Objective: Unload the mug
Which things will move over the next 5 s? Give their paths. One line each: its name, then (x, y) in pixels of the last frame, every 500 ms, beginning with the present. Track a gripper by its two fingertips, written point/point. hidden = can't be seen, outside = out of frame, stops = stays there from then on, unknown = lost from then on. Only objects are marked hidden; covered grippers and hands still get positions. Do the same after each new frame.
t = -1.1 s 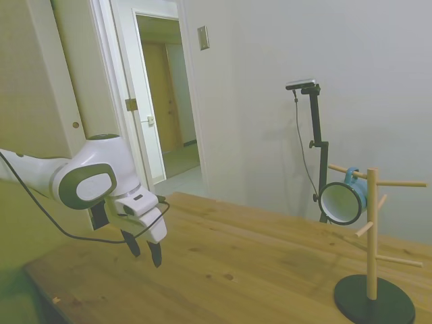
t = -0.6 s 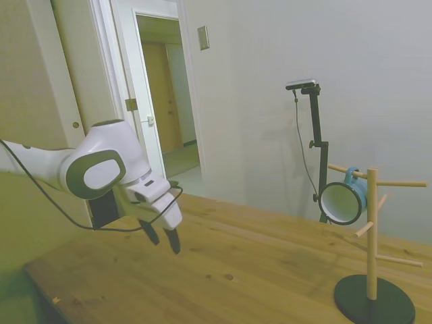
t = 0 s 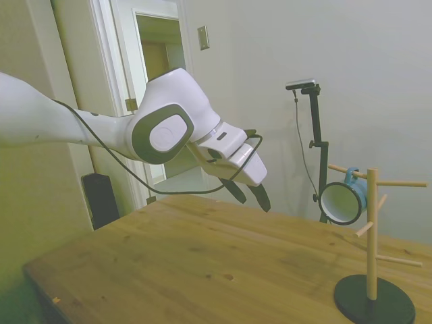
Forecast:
blue enamel mug: (344, 199) (344, 199) (344, 199) (344, 199) (344, 199) (344, 197) (343, 196) (333, 191) (314, 184) (284, 182) (239, 219)
gripper: (268, 209)/(245, 201) (292, 201)/(269, 193) (328, 201)/(303, 192) (348, 206)/(322, 195) (354, 208)/(327, 197) (346, 205)/(330, 199) (336, 201)/(331, 199) (322, 194)/(322, 194) (301, 181)/(301, 181) (279, 176)/(279, 176) (225, 218)/(225, 218)

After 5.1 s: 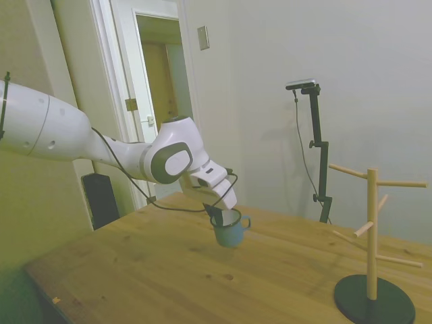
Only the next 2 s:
blue enamel mug: (229, 228) (226, 252) (229, 256) stops
gripper: (220, 225)/(220, 225) (216, 246)/(216, 246) (219, 251)/(219, 251) stops

